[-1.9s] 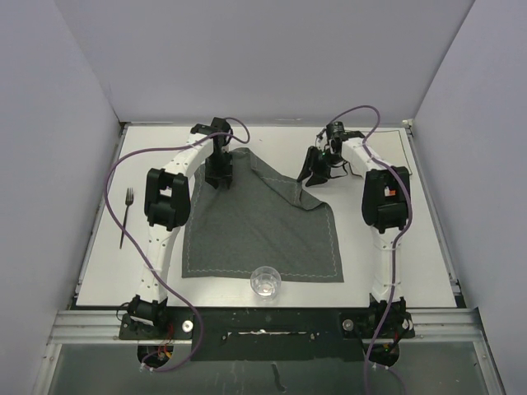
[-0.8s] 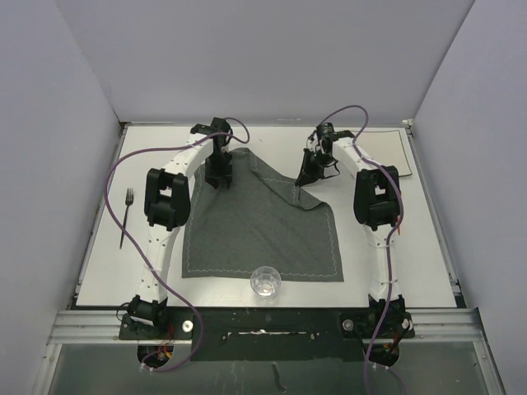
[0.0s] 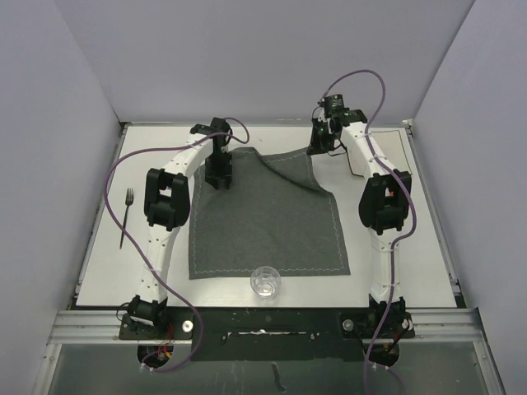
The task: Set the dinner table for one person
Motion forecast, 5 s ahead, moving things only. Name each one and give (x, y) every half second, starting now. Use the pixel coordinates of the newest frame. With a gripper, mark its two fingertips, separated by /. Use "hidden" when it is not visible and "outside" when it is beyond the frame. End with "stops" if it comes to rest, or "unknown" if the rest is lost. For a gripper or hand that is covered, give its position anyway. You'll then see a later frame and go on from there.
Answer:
robot's left gripper: (218, 188)/(227, 187) (218, 188)/(227, 187) (216, 187)/(228, 186) (206, 176)/(222, 175) (194, 165)/(212, 162) (198, 173)/(216, 170) (208, 173)/(209, 173) (229, 184)/(230, 184) (225, 180)/(225, 180) (233, 180)/(234, 180) (231, 196)/(249, 202)
robot's right gripper: (309, 153)/(310, 153) (321, 141)/(324, 141) (317, 154)/(325, 154) (297, 170)/(301, 170) (299, 192)/(302, 193) (298, 197)/(301, 198) (296, 198)/(299, 199) (295, 197)/(298, 197) (293, 194)/(296, 194) (288, 193)/(291, 194) (287, 191)/(290, 192)

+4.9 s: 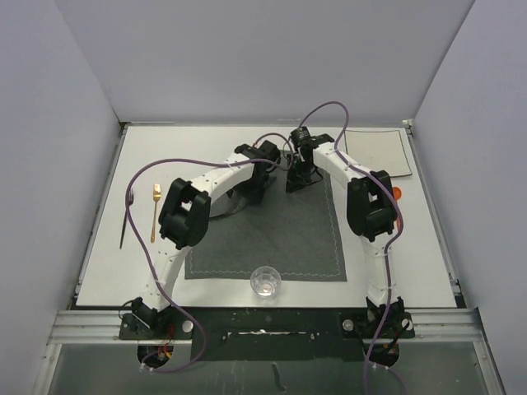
robot's left gripper: (231, 197)/(249, 203) (226, 181)/(243, 182) (233, 178)/(243, 174) (240, 179)/(248, 175) (236, 181)/(244, 177) (235, 181)/(243, 178) (238, 182)/(245, 180) (241, 185)/(243, 184) (230, 164)/(231, 164) (228, 178)/(234, 176) (238, 185)/(244, 183)

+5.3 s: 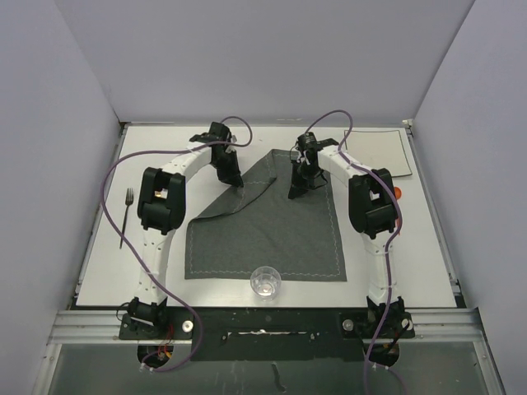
grey cloth placemat: (269, 222) (267, 218) (265, 216) (264, 216) (265, 216) (267, 216) (269, 216) (269, 216) (266, 215) (264, 212) (263, 210)
robot's left gripper: (242, 185)/(243, 185) (232, 158)/(233, 158) (205, 156)/(206, 155) (200, 157)/(203, 155) (189, 144)/(190, 143) (213, 164)/(213, 164) (218, 170)/(218, 169) (212, 172)/(213, 172) (205, 172)/(206, 171) stops
robot's right gripper: (291, 197)/(292, 197) (291, 197)/(292, 197) (292, 197)/(293, 198) (292, 197)/(293, 198) (294, 197)/(295, 198) (305, 197)/(306, 198) (319, 185)/(320, 186) (326, 181)/(327, 181) (322, 180)/(323, 181) (320, 177)/(321, 177) (319, 172)/(320, 172)

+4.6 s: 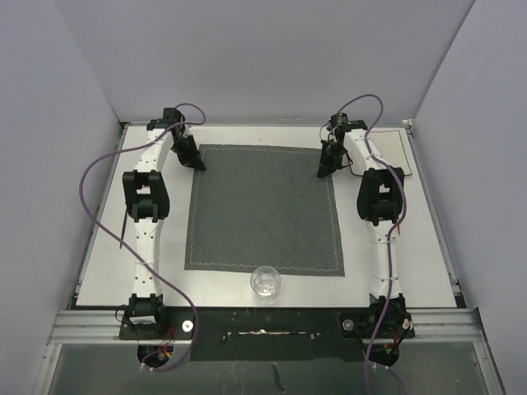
grey cloth placemat: (263, 211) (263, 210) (264, 207) (265, 203) (264, 201) (263, 199) stops
robot's left gripper: (204, 169)/(205, 168) (204, 168)/(205, 168) (205, 168)/(205, 167) (206, 165)/(206, 164) (204, 161)/(205, 161) (203, 159)/(204, 159) (205, 158)/(207, 156) (205, 158)/(208, 155) (200, 159)/(207, 154) (199, 147)/(208, 139) (203, 162)/(204, 161)
robot's right gripper: (319, 176)/(321, 176) (319, 171)/(320, 172) (319, 167)/(320, 167) (319, 164)/(320, 165) (319, 164)/(320, 164) (319, 164)/(320, 164) (317, 160)/(319, 161) (317, 158)/(320, 159) (319, 150)/(322, 151) (331, 144)/(336, 145) (323, 162)/(325, 163)

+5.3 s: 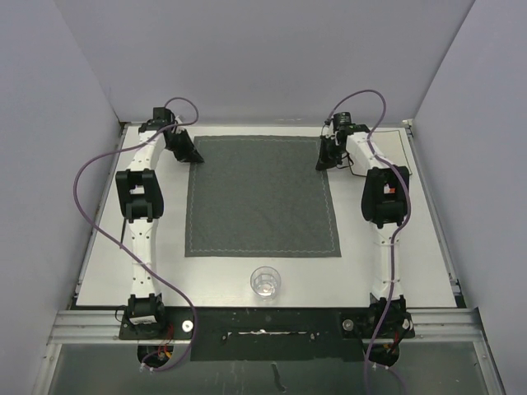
robot's left gripper: (202, 160)/(203, 160) (201, 153)/(201, 152) (200, 155)/(200, 155) (199, 156)/(200, 155) (199, 158)/(200, 158) (199, 160)/(200, 159) (197, 151)/(199, 151) (202, 139)/(223, 132) (217, 202)/(240, 199) (221, 208)/(244, 206) (227, 210)/(249, 207)
robot's right gripper: (318, 169)/(319, 169) (323, 170)/(324, 170) (325, 171)/(326, 171) (326, 171)/(327, 172) (329, 172)/(330, 173) (329, 165)/(330, 165) (331, 156)/(332, 157) (365, 127)/(394, 133) (386, 167)/(401, 186) (390, 165)/(395, 186) (400, 170)/(406, 190)

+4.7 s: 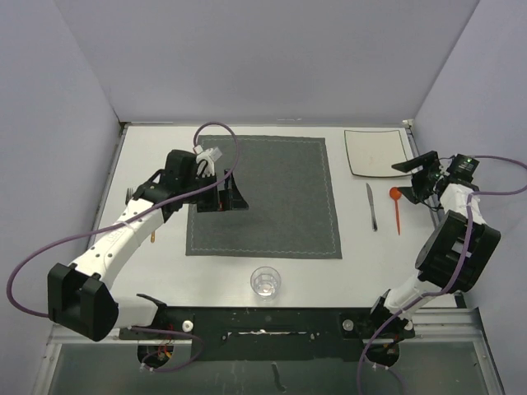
white square plate: (377, 153) (377, 153) (377, 153) (377, 153) (375, 152) (373, 151) (370, 150) (367, 150) stops
robot's right gripper: (394, 167)/(399, 188) (406, 167)/(412, 187) (407, 169)/(413, 189) (402, 169)/(406, 188) (398, 159)/(401, 175) (397, 158)/(399, 173) (393, 168)/(394, 170) (391, 170)/(391, 172) stops

